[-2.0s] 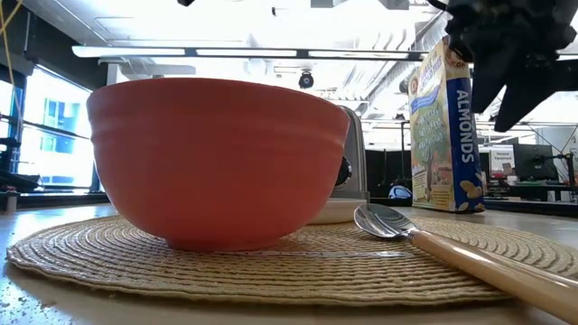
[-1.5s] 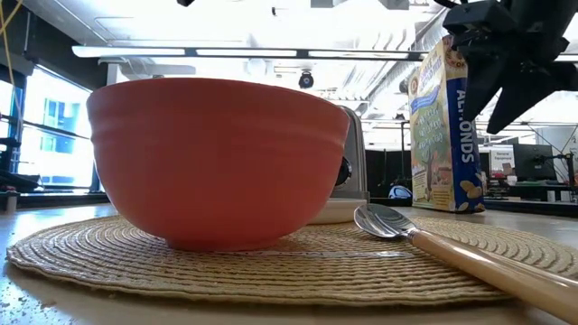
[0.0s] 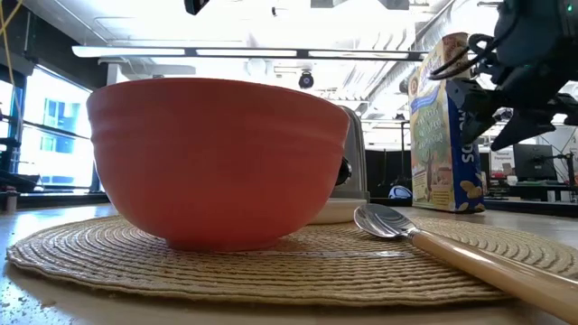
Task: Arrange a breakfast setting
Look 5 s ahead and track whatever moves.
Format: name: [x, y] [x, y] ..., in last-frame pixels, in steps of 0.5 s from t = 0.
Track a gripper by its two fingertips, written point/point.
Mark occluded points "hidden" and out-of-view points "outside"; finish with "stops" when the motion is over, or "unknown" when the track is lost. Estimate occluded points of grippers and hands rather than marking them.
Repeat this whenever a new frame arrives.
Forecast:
almond cereal box: [444, 128] [444, 128] [444, 128] [442, 128] [441, 129] [441, 130] [442, 126] [441, 113] [437, 91] [433, 68] [427, 47]
robot's left gripper: outside outside outside [247, 5]/outside [247, 6]/outside [247, 6]/outside [247, 6]/outside [247, 7]/outside [247, 7]/outside [246, 8]/outside [243, 11]/outside
robot's right gripper: [460, 146]/[490, 150] [458, 158]/[487, 161] [449, 157]/[477, 161] [440, 157]/[467, 157] [439, 157]/[461, 154] [448, 165]/[450, 165] [448, 156]/[448, 156] [448, 141]/[448, 141] [449, 116]/[449, 116] [439, 72]/[439, 72] [444, 40]/[444, 40]

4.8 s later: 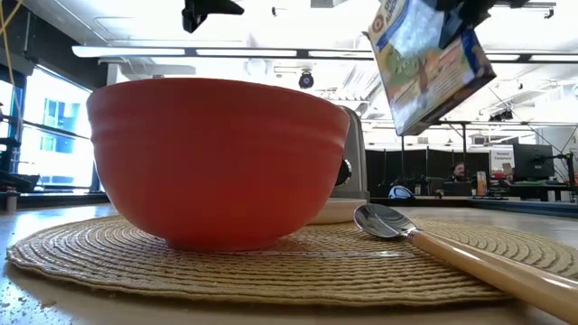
almond cereal box: [430, 53] [422, 38] [414, 18] [410, 17] [407, 17] [404, 16] [392, 9] [379, 6] [360, 7] [338, 7] [321, 8]
robot's left gripper: [243, 12]/outside [243, 11]/outside [243, 8]/outside [235, 6]/outside outside outside outside stops
robot's right gripper: [441, 50]/[441, 50] [445, 18]/[445, 18] outside outside outside outside outside outside outside outside outside

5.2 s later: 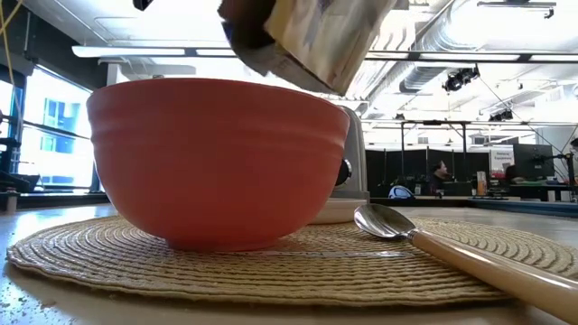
almond cereal box: [316, 9] [303, 5] [288, 7] [274, 11] [264, 11] [264, 11] [268, 13] [272, 14] [276, 16] [279, 18] [283, 20]

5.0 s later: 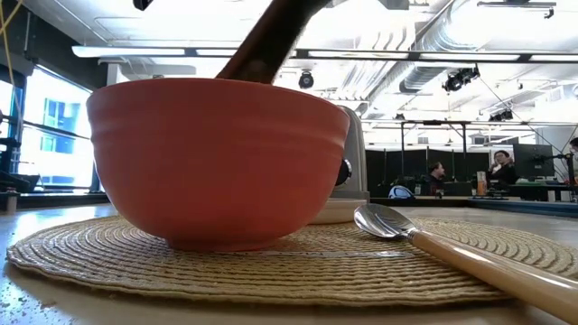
almond cereal box: [283, 20] [292, 21] [284, 20] [282, 20] [283, 17] [299, 18] [316, 10] [343, 4] [359, 1] [371, 1] [381, 6]

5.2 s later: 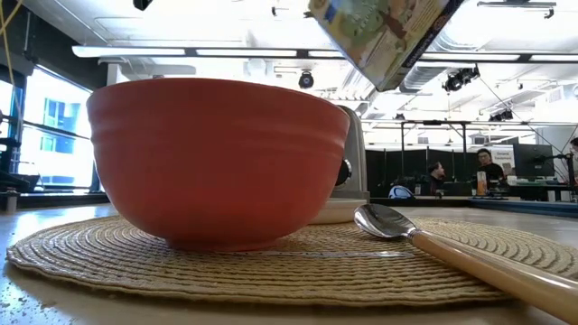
almond cereal box: [386, 9] [400, 32] [418, 63] [433, 96] [432, 124] [433, 125] [433, 127] [434, 129] [435, 130] [435, 131] [431, 129]
robot's right gripper: outside [407, 25]/[407, 25] [422, 67]/[422, 67] [439, 102]/[439, 102] [435, 130]/[435, 130] [441, 148]/[441, 148] [439, 151]/[439, 151] [440, 157]/[440, 157] [441, 161]/[441, 161] [448, 165]/[449, 165] [441, 166]/[455, 167]

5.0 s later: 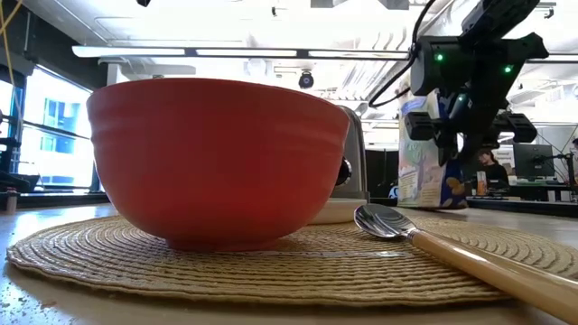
robot's left gripper: outside outside outside outside outside outside [170, 12]/outside [115, 6]/outside outside outside outside
robot's right gripper: [441, 166]/[455, 167] [432, 156]/[452, 158] [415, 129]/[435, 134] [378, 82]/[394, 90] [348, 48]/[358, 63] [349, 45]/[357, 61] [344, 49]/[349, 63] stops

